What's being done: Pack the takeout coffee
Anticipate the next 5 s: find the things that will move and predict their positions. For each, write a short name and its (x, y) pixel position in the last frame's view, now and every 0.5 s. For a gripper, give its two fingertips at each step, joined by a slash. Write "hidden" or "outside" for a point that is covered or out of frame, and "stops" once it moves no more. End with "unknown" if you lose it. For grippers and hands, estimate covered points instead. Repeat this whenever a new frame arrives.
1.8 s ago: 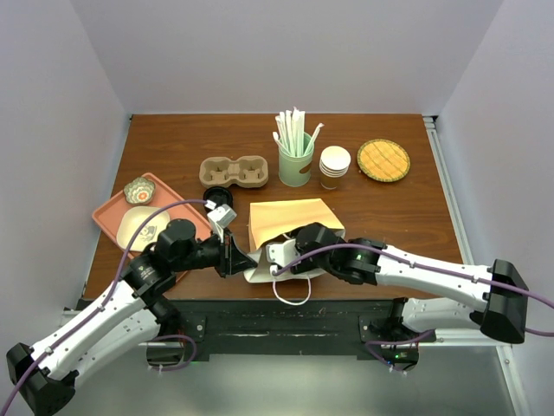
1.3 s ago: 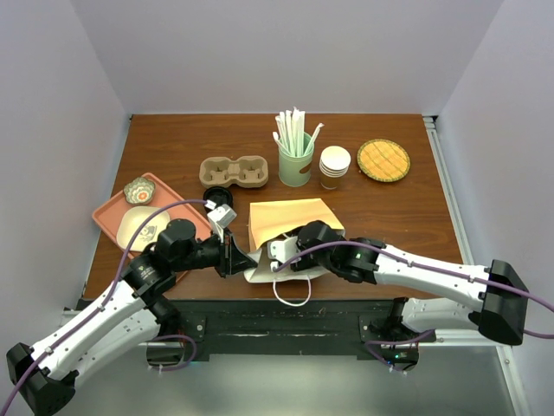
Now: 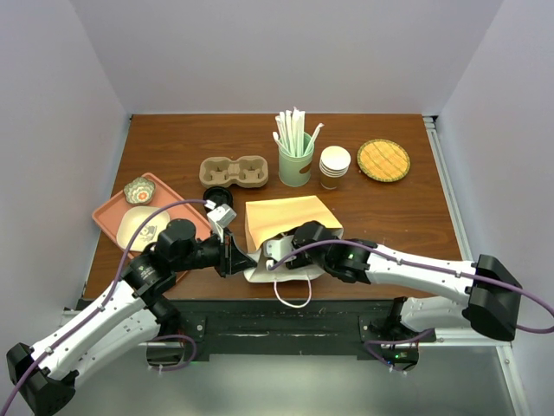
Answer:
robot's left gripper: (256, 263)/(256, 263) (256, 262)/(256, 262) (257, 260)/(257, 260) (259, 256)/(259, 256) (258, 254)/(258, 254) (261, 251)/(261, 251) (261, 249)/(261, 249) (262, 246)/(262, 246) stops
robot's right gripper: (304, 242)/(303, 222) (303, 241)/(302, 221) (306, 246)/(305, 219) (308, 250)/(307, 219) stops

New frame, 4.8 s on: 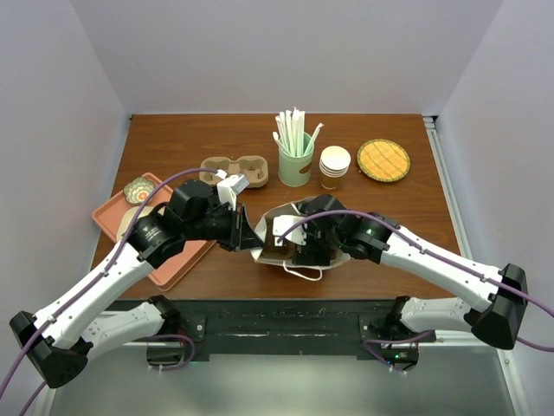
coffee cup with black lid: hidden hidden hidden hidden hidden (317, 231) (317, 231) (318, 231) (317, 233) (316, 242) (316, 242)
robot's left gripper: (263, 243)/(263, 243) (262, 243)/(263, 243) (262, 236)/(267, 238) (257, 231)/(268, 234) (255, 222)/(269, 228) (253, 220)/(268, 227) (251, 216)/(267, 222) (252, 213)/(268, 220) (249, 211)/(267, 218) (242, 205)/(261, 213) (239, 205)/(258, 213)
robot's right gripper: (310, 252)/(312, 219) (307, 244)/(310, 212) (308, 239)/(312, 206) (307, 232)/(311, 199) (305, 226)/(309, 193) (304, 220)/(309, 186) (304, 215)/(311, 181) (307, 211)/(315, 177) (308, 204)/(317, 169) (308, 198)/(322, 163) (304, 199)/(319, 164)

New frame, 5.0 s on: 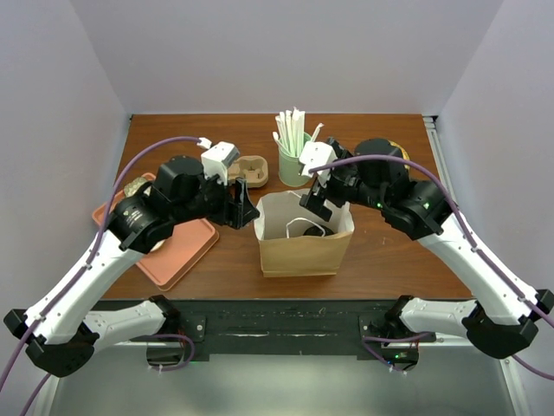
white wrapped straw: (307, 150) (307, 150) (307, 150) (307, 150) (308, 150) (309, 144) (314, 132) (313, 150) (312, 169) (304, 185) (289, 198)
robot's left gripper: (238, 204)/(258, 212) (224, 194)/(249, 203) (214, 191)/(244, 201) (212, 194)/(242, 202) (216, 190)/(248, 197) (220, 188)/(251, 195) (221, 188)/(252, 196) (211, 188)/(242, 197) (199, 185)/(232, 193) (189, 189)/(221, 198) (185, 193)/(217, 202)
robot's right gripper: (303, 199)/(318, 164) (289, 164)/(314, 134) (302, 119)/(328, 116) (312, 126)/(328, 127) (313, 132)/(317, 132) (315, 123)/(316, 123) (323, 103)/(324, 103) (330, 81)/(331, 81) (312, 104)/(315, 102) (290, 151)/(292, 150) (270, 151)/(271, 149)

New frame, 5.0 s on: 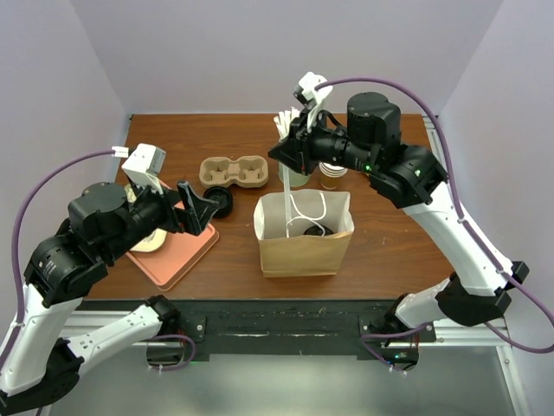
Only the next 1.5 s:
white wrapped straw: (287, 198) (273, 224) (267, 232) (267, 232)
robot's left gripper: (185, 193)/(217, 202) (187, 196)/(219, 205) (190, 183)/(220, 194) (190, 181)/(220, 193)
robot's right gripper: (269, 152)/(271, 150) (251, 167)/(267, 150) (312, 173)/(339, 167) (328, 182)/(357, 185)

